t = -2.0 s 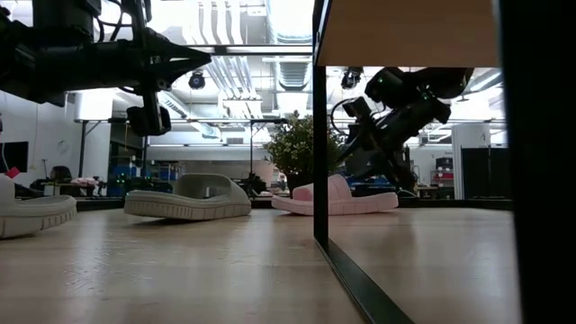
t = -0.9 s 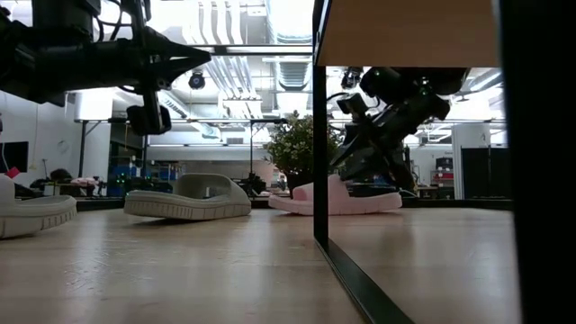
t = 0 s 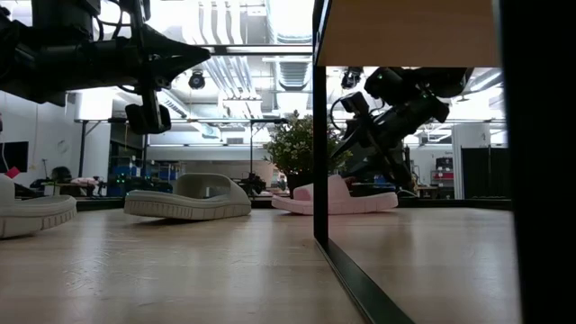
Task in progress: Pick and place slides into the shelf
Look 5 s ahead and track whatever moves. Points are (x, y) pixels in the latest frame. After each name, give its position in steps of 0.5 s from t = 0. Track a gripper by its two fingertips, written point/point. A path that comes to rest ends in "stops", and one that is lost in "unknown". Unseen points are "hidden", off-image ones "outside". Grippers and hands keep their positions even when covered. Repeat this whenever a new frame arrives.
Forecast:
pink slide sandal: (334, 198) (333, 199) (322, 199) (321, 199) (316, 198) (316, 196) (326, 192) (338, 186) (358, 160) (374, 118) (396, 86)
robot's right gripper: (331, 168)/(341, 184) (330, 190)/(341, 206) (320, 171)/(329, 188) (311, 180)/(321, 196) (304, 177)/(309, 186) (308, 185)/(309, 185) (313, 186)/(313, 187) (330, 171)/(330, 172) (357, 151)/(357, 151) (373, 104)/(373, 104) (404, 61)/(404, 61)

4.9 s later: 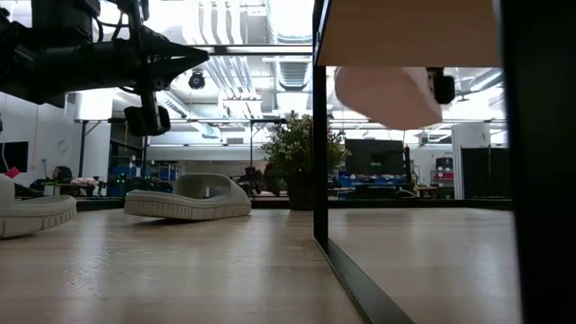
pink slide sandal: (388, 91) (427, 65) (463, 59) (490, 54) (517, 44) (535, 36) hidden hidden hidden hidden hidden
robot's right gripper: (396, 71)/(396, 71) (439, 12)/(439, 13) outside outside outside outside outside outside outside outside outside

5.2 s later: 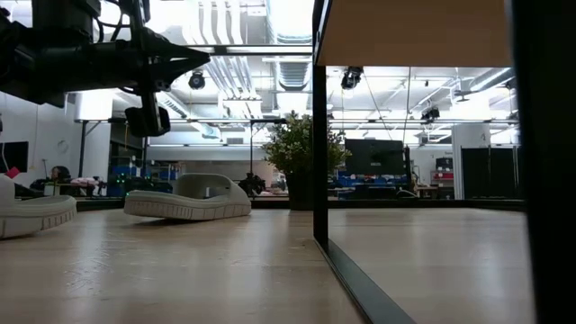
robot's left gripper: (210, 60)/(210, 60) (209, 57)/(209, 57) (209, 55)/(209, 55) (210, 70)/(210, 70) (223, 68)/(222, 50) (224, 84)/(224, 57) (227, 94)/(228, 70) (206, 142)/(213, 121) (196, 163)/(206, 141) (193, 171)/(203, 151) (189, 178)/(199, 160)
robot's right gripper: outside outside outside outside outside/(398, 8) (378, 0)/(380, 36) (357, 8)/(359, 39) (357, 4)/(358, 36) (354, 1)/(356, 33) outside/(347, 14) outside/(345, 7)

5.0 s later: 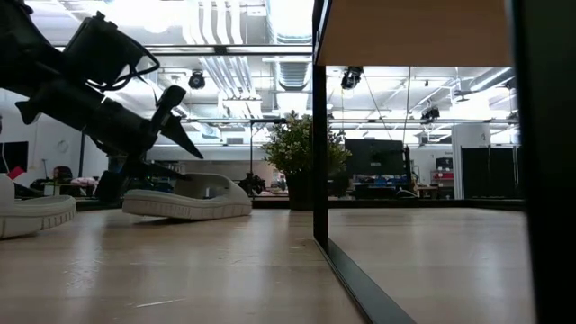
beige slide sandal: (189, 199) (189, 199) (194, 199) (198, 196) (206, 184) (217, 162) (232, 83) (243, 25) (242, 24) (244, 20) (249, 13)
robot's left gripper: (188, 178)/(199, 160) (190, 180)/(200, 162) (208, 184)/(217, 166) (214, 175)/(215, 174) (228, 160)/(228, 160) (239, 130)/(239, 130) (263, 36)/(263, 36) outside outside outside outside
robot's right gripper: outside/(345, 7) outside/(344, 5) outside/(345, 1) outside outside/(350, 2) outside/(383, 5) outside/(406, 10) outside/(408, 11) outside/(410, 21) outside/(389, 37) outside/(371, 38)

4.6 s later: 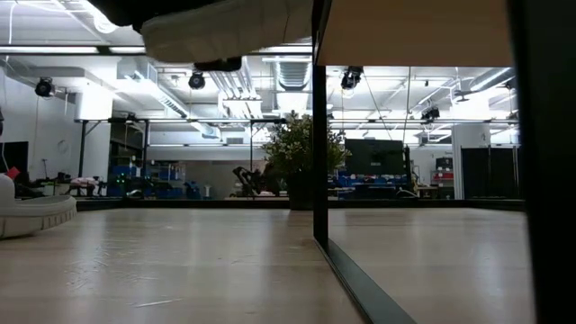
beige slide sandal: (245, 20) (250, 12) (255, 5) (267, 5) (280, 6) (292, 7) (328, 30) (343, 37) (344, 33) (346, 29) (345, 25)
robot's left gripper: outside outside outside outside outside outside (298, 5)/outside (298, 27)/outside (302, 40)/(302, 6) (302, 56)/(305, 25) (301, 51)/(304, 20)
robot's right gripper: outside/(383, 36) outside/(370, 37) outside/(370, 29) (365, 18)/(365, 22) (364, 20)/(365, 24) (385, 27)/(385, 30) (407, 36)/(408, 40) (421, 40)/(422, 43) (412, 46)/(413, 49) (401, 32)/(402, 34) (396, 38)/(396, 41)

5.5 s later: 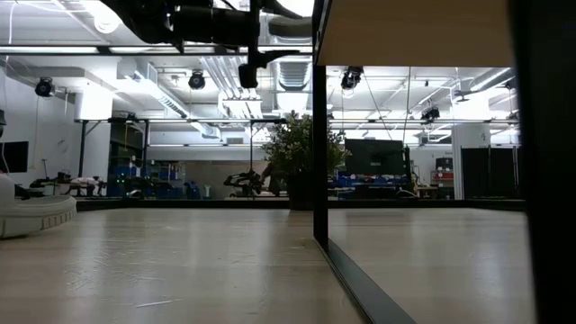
beige slide sandal: (342, 22) (335, 26) (335, 22) (337, 18) (338, 15) (338, 14) (337, 12) (335, 7) hidden hidden hidden
robot's left gripper: (297, 52)/(301, 23) (297, 48)/(300, 19) (298, 45)/(301, 16) (300, 39)/(302, 21) (301, 31)/(302, 26) (302, 30)/(302, 24) (302, 30)/(303, 23) (307, 28)/(307, 4) (308, 21)/outside (308, 5)/outside outside
robot's right gripper: (393, 30)/(393, 33) (384, 39)/(384, 42) (381, 34)/(381, 36) (381, 34)/(381, 36) (381, 32)/(382, 36) (384, 27)/(385, 32) (385, 27)/(385, 29) (399, 31)/(399, 33) (411, 26)/(412, 29) (414, 3)/(414, 6) (407, 1)/(408, 13)

